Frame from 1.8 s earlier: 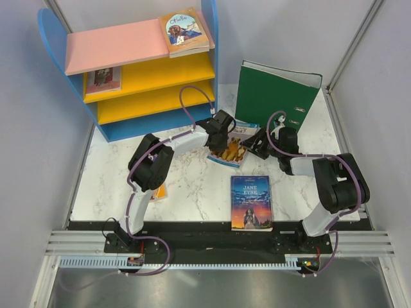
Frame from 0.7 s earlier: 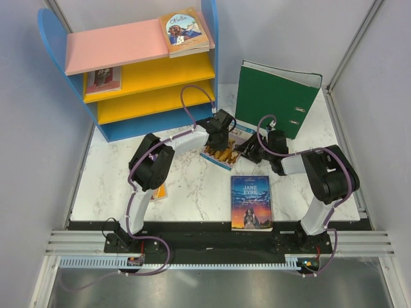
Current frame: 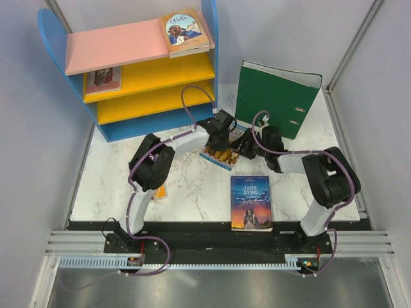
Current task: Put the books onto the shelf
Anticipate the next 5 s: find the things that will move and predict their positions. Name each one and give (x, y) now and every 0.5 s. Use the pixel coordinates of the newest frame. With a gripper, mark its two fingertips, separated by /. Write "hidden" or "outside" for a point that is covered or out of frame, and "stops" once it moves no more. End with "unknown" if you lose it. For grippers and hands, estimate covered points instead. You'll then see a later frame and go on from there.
Why Do Dogs Bark book: (227, 146) (227, 146) (226, 146) (224, 144) (220, 145) (218, 148) (220, 151) (218, 149) (212, 149) (200, 154) (195, 160)
robot's left gripper: (225, 151)/(225, 151) (225, 151)/(225, 151) (225, 151)/(225, 151) (228, 156)/(228, 156) (223, 157)/(223, 157) (194, 149)/(194, 149) (204, 161)/(204, 161) (206, 162)/(206, 162) (212, 164)/(212, 164) (210, 168)/(210, 168) (194, 167)/(194, 167)
robot's right gripper: (229, 145)/(235, 150) (233, 151)/(241, 157) (232, 148)/(240, 153) (231, 150)/(236, 153) (229, 155)/(229, 155) (230, 155)/(230, 155) (232, 163)/(239, 166) (227, 154)/(234, 158) (224, 149)/(231, 153) (218, 151)/(220, 152) (208, 165)/(213, 166)

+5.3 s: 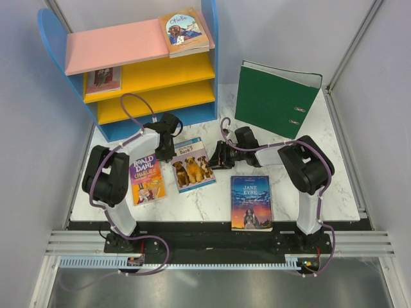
Why Do Dogs Bark book: (192, 164) (190, 161) (189, 159) (189, 158) (189, 157) (190, 155) (198, 149) (210, 139) (217, 132) (222, 128) (220, 124)
robot's left gripper: (168, 162)/(168, 162) (170, 163)/(170, 163) (171, 165)/(171, 165) (171, 168)/(171, 168) (174, 174)/(174, 174) (180, 173)/(180, 173) (179, 172)/(182, 171) (186, 164)/(197, 162) (197, 163)/(203, 162) (188, 157)/(196, 155) (198, 154)/(206, 152)
robot's right gripper: (207, 166)/(213, 168) (203, 165)/(209, 166) (201, 163)/(207, 165) (192, 158)/(197, 160) (196, 162)/(200, 163) (190, 162)/(196, 165) (197, 165)/(197, 165) (218, 146)/(218, 146) (224, 147)/(224, 147) (228, 144)/(228, 144) (226, 139)/(226, 139)

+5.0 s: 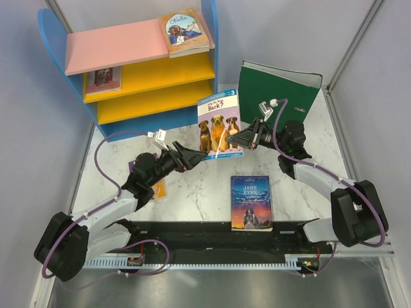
Why Do Dogs Bark book: (220, 124) (220, 123) (217, 117) (212, 67) (186, 28) (184, 9) (182, 11) (182, 17) (184, 22) (186, 26) (186, 26)
robot's left gripper: (198, 154)/(206, 152) (208, 150)/(208, 150) (208, 140)/(208, 140) (195, 96)/(195, 96) (175, 52)/(175, 52) (163, 30)/(163, 30) (169, 36)/(169, 36) (168, 40)/(168, 40) (170, 35)/(170, 35) (173, 44)/(173, 38) (170, 45)/(171, 30)
robot's right gripper: (227, 139)/(227, 139) (228, 139)/(228, 139) (226, 144)/(231, 147) (233, 161)/(243, 161) (237, 180)/(248, 182) stops

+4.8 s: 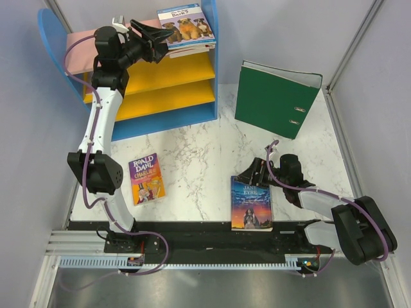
Jane Eyre book: (251, 203) (251, 203) (251, 203) (251, 203) (251, 203) (251, 203) (251, 203) (248, 201) (241, 198) (234, 195) (233, 193)
robot's left gripper: (172, 44)/(172, 31) (165, 47)/(167, 32) (161, 40)/(161, 40) (159, 46)/(159, 46) (162, 51)/(162, 51) (155, 70)/(155, 70) (193, 189)/(193, 189) (227, 203)/(227, 203) (221, 202)/(221, 202) (218, 188)/(218, 188) (215, 186)/(218, 185)
robot's right gripper: (235, 179)/(245, 181) (235, 179)/(245, 181) (234, 179)/(245, 181) (234, 179)/(244, 181) (234, 179)/(244, 181) (234, 177)/(245, 180) (256, 173)/(269, 181) (255, 188)/(268, 197) (236, 184)/(251, 189) (233, 184)/(242, 188) (233, 186)/(236, 187)

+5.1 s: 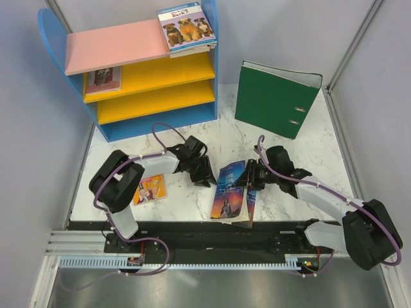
Jane Eyre book: (232, 193) (224, 175) (215, 157) (212, 146) (211, 144) (207, 136) (201, 86) (180, 21) (178, 11) (179, 9) (179, 15)
robot's left gripper: (211, 185)/(217, 183) (198, 175)/(210, 171) (202, 166)/(210, 168) (205, 164)/(208, 165) (205, 166)/(206, 167) (201, 166)/(203, 166) (194, 115)/(198, 114) (175, 48)/(177, 45) (172, 27)/(172, 22) (174, 27)/(173, 22) (175, 31)/(174, 21)
robot's right gripper: (233, 186)/(236, 187) (223, 163)/(226, 164) (217, 147)/(219, 147) (218, 139)/(220, 140) (218, 137)/(219, 139) (218, 137)/(226, 140) (222, 174)/(235, 174) (220, 193)/(234, 192) stops

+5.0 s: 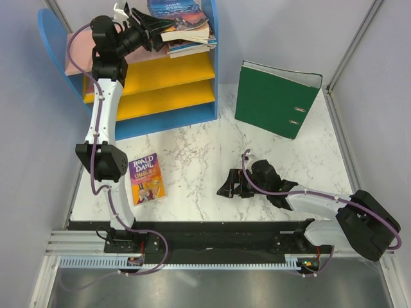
Jane Eyre book: (179, 15) (180, 21) (179, 25) (179, 29) (185, 30) (189, 34) (191, 39) (191, 39) (191, 39) (191, 35) (190, 29)
robot's left gripper: (175, 31)/(174, 21) (175, 35)/(175, 24) (174, 42)/(175, 28) (173, 48)/(174, 43) (179, 47)/(179, 42) (185, 56)/(186, 44) (184, 61)/(185, 46) (184, 67)/(185, 57) (184, 69)/(184, 64) (181, 59)/(182, 54) (180, 48)/(179, 42)

